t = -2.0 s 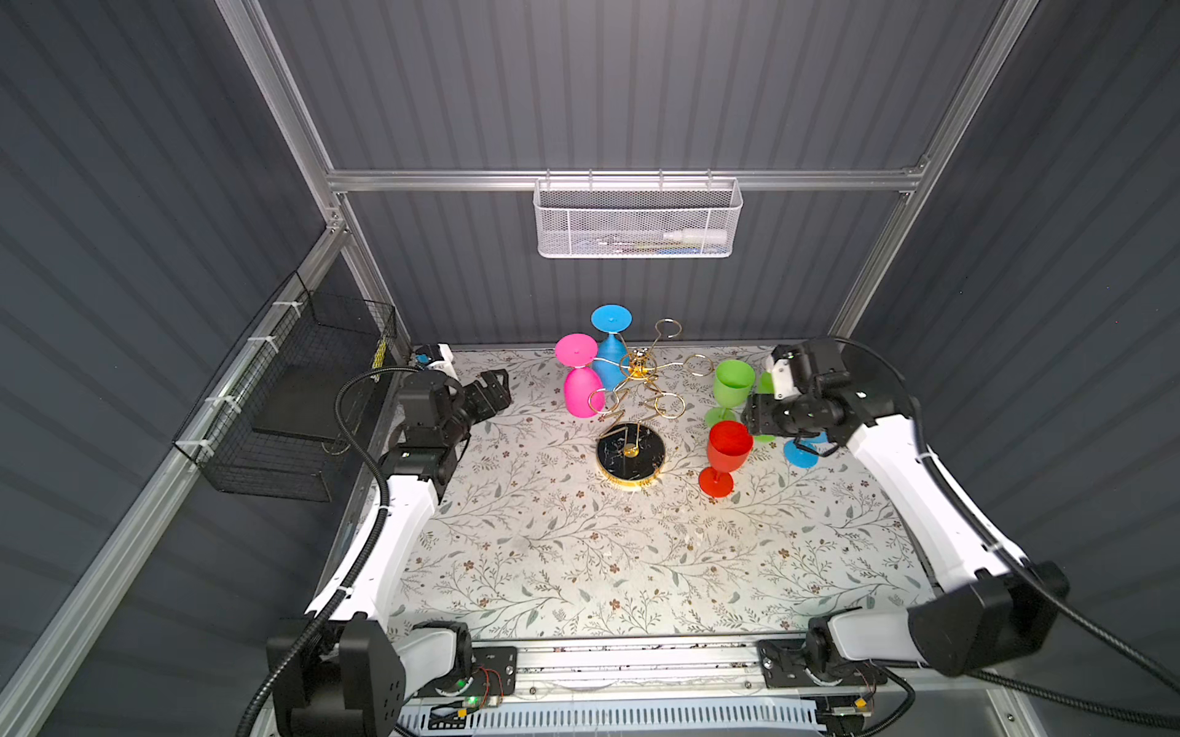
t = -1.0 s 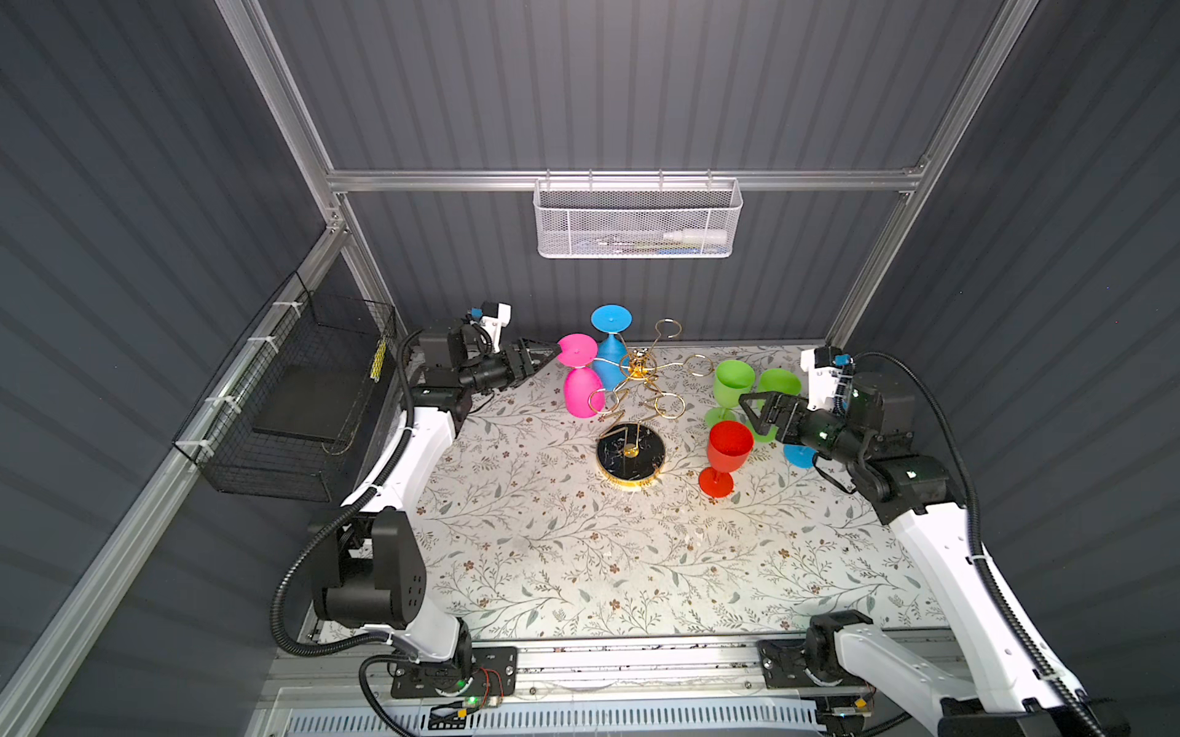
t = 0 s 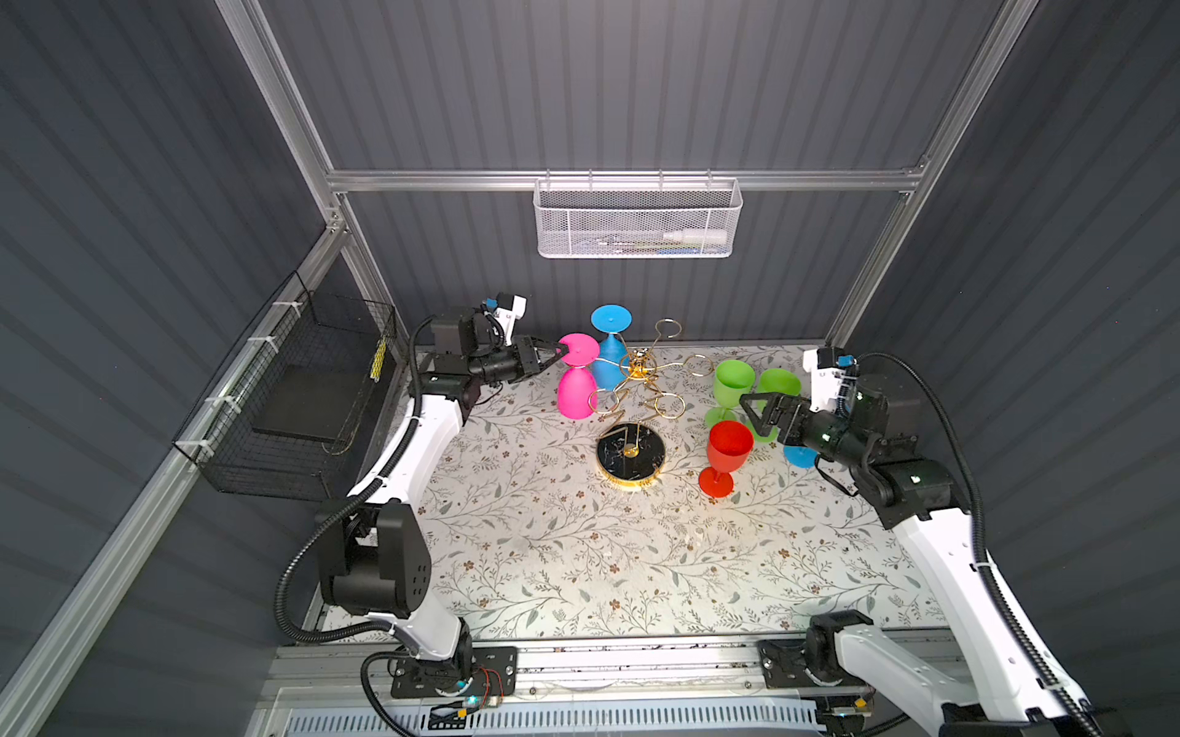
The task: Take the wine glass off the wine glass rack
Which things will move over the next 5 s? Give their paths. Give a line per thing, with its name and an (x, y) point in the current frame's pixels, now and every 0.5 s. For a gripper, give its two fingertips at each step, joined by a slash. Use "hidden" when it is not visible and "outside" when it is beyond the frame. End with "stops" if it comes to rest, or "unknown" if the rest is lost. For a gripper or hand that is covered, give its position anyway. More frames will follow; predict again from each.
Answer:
pink wine glass: (577, 378) (584, 372) (579, 365) (577, 361) (580, 362) (587, 367) (592, 365) (588, 359) (572, 349) (542, 329) (537, 317)
robot's left gripper: (563, 352)/(568, 349) (565, 352)/(567, 351) (568, 348)/(568, 348) (565, 345)/(566, 344) (565, 341)/(565, 340) (573, 350)/(574, 350) (582, 344)/(582, 344) (581, 340)/(582, 339) (572, 331)/(572, 330) (521, 314)/(521, 313) (477, 292)/(477, 291)

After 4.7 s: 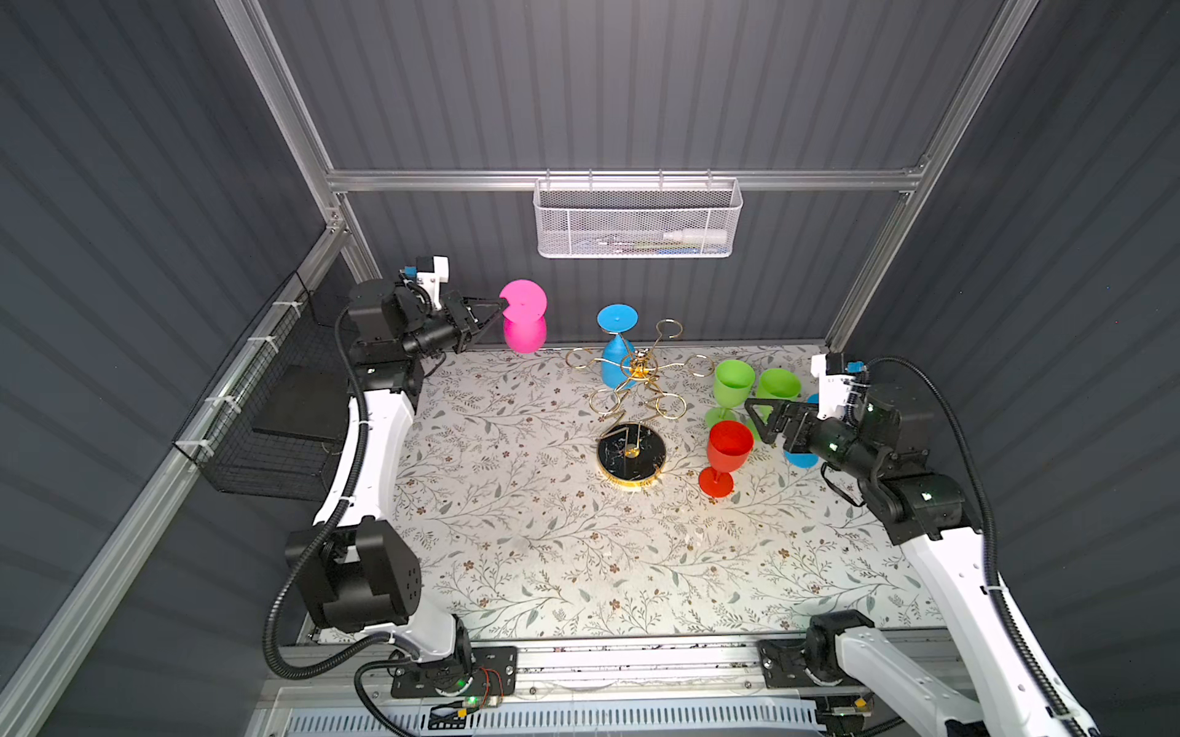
pink wine glass: (525, 319) (545, 316) (565, 313) (587, 316) (610, 326) (613, 323) (615, 319) (641, 331) (672, 349) (679, 386) (676, 406)
robot's left gripper: (506, 303)/(506, 302) (473, 284)/(474, 283) (504, 287)/(504, 286) (549, 299)/(549, 298) (571, 304)/(571, 304) (578, 301)/(577, 300) (578, 300)/(577, 299) (580, 302)/(575, 293) (561, 308)/(570, 312) (564, 320)/(581, 344) (603, 335)/(613, 369)
robot's right gripper: (748, 401)/(783, 403) (717, 390)/(754, 373) (645, 381)/(672, 337) (616, 372)/(640, 318) (599, 355)/(627, 305) (598, 345)/(629, 301) (601, 342)/(627, 307) (609, 351)/(634, 316) (651, 374)/(678, 345) (663, 412)/(688, 393) (650, 418)/(674, 403)

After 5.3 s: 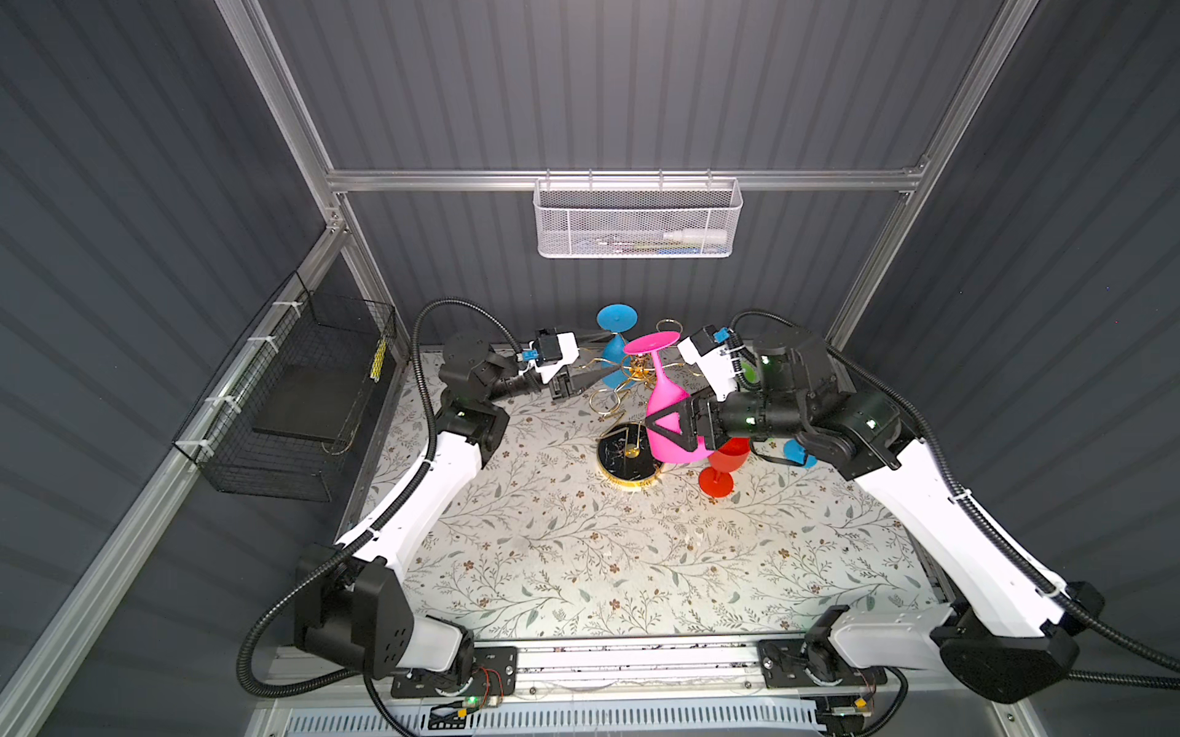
pink wine glass: (671, 407) (667, 405) (666, 405) (666, 405) (666, 405) (669, 402) (674, 383) (670, 356) (665, 339) (664, 343) (672, 350)
robot's left gripper: (611, 334)/(620, 366) (622, 331)/(630, 362) (634, 334)/(639, 360) (637, 338)/(640, 352) (638, 340)/(639, 346) (635, 338)/(636, 341) (629, 331)/(629, 333) (610, 318)/(611, 319) (605, 324)/(607, 325) (604, 329)/(606, 330) (605, 334)/(606, 335)
robot's right gripper: (647, 418)/(670, 405) (643, 416)/(665, 403) (641, 416)/(663, 404) (640, 416)/(662, 404) (640, 415)/(661, 404) (644, 408)/(664, 398) (677, 381)/(698, 371) (744, 380)/(765, 369) (719, 372)/(742, 371) (708, 352)/(720, 352) (697, 348)/(698, 348)

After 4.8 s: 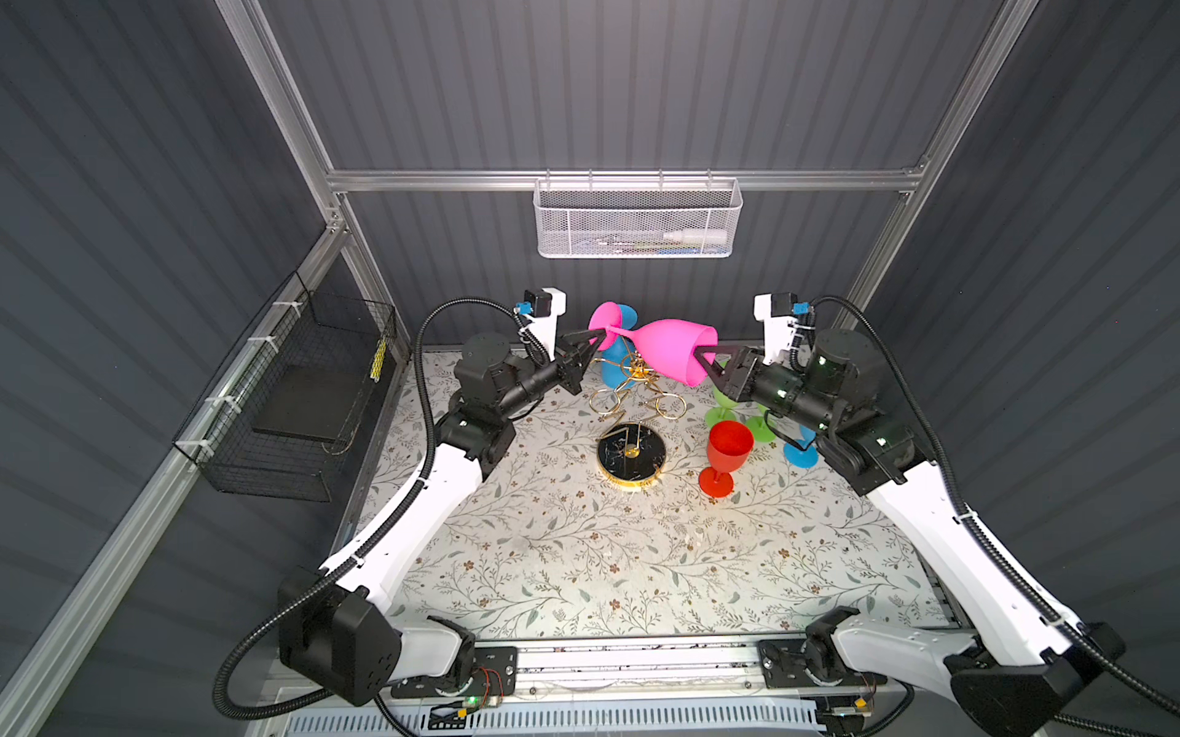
pink wine glass: (664, 346) (687, 357) (707, 376) (679, 459) (708, 496) (706, 503) (693, 499) stops
robot's left gripper: (604, 332)/(606, 333) (599, 333)/(608, 337) (527, 326)/(572, 334) (480, 349)/(527, 345) (466, 357)/(513, 351) (466, 357)/(513, 351) (466, 357)/(513, 351) (466, 357)/(513, 351) (499, 310)/(528, 300) (566, 319)/(584, 307) (593, 322)/(606, 315)
robot's right gripper: (697, 349)/(704, 349) (700, 349)/(700, 349) (746, 373)/(746, 373) (696, 453)/(697, 452) (737, 501)/(737, 501) (726, 492)/(727, 492) (713, 485)/(713, 485) (698, 482)/(716, 478) (734, 439)/(773, 439) (719, 431)/(755, 431) (719, 429)/(754, 429)

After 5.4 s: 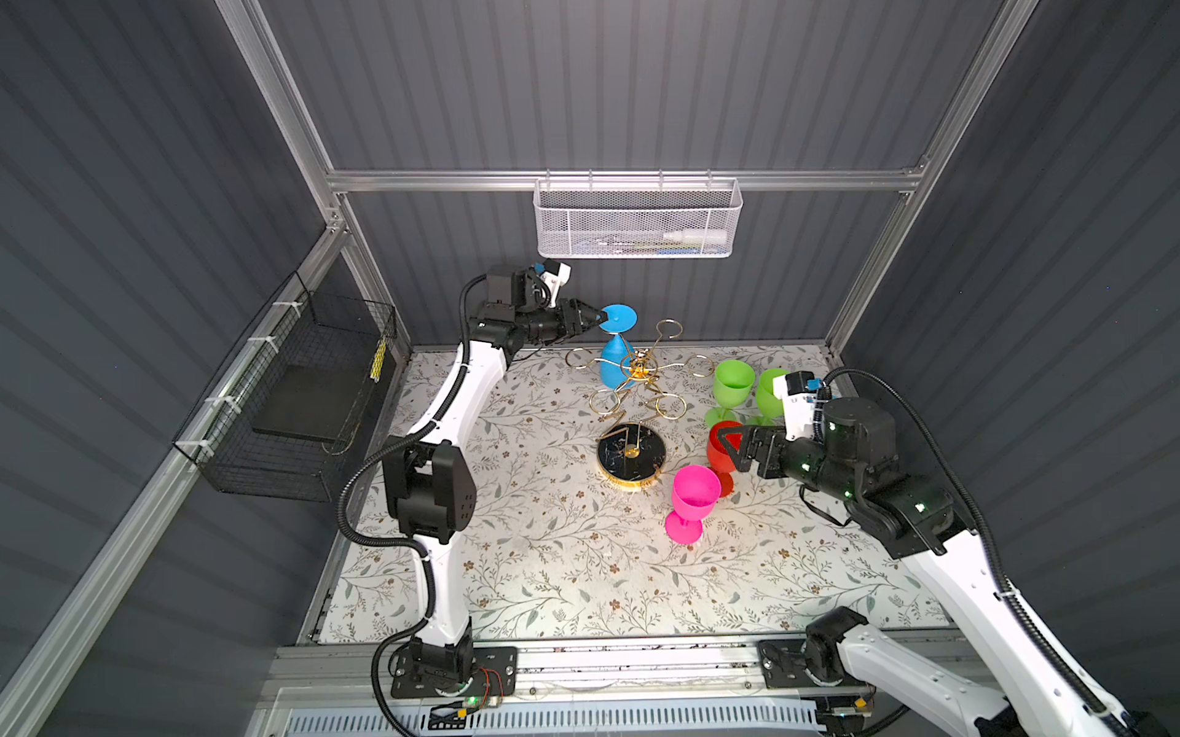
blue wine glass: (618, 348) (617, 345) (614, 338) (611, 332) (611, 328) (611, 326) (612, 324) (611, 327) (616, 337) stops

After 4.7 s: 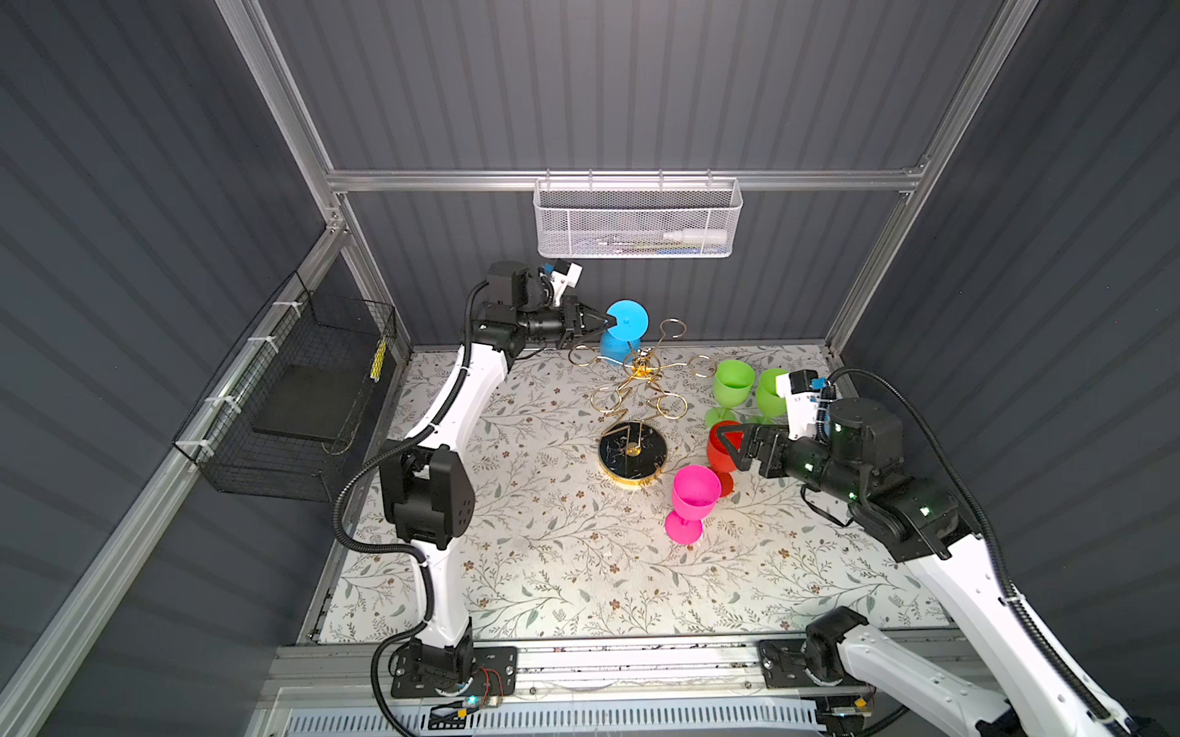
blue wine glass: (621, 333) (619, 338) (618, 341) (620, 336) (610, 327) (600, 318) (549, 298) (528, 283) (541, 283) (570, 299) (596, 315)
robot's left gripper: (616, 322)/(616, 321) (616, 326)/(617, 326) (615, 328)/(616, 328) (619, 323)/(620, 322) (620, 310)/(621, 309) (596, 300)/(596, 299) (542, 287)/(542, 286) (510, 276)/(510, 275) (506, 269)/(505, 268) (552, 288)/(552, 287) (566, 300)/(565, 299)
robot's right gripper: (718, 428)/(754, 427) (716, 427)/(752, 427) (716, 427)/(752, 427) (716, 427)/(752, 427) (716, 427)/(752, 427) (719, 427)/(755, 426) (717, 426)/(755, 424) (707, 401)/(745, 388) (641, 389)/(675, 343) (601, 377)/(628, 322) (601, 361)/(632, 308)

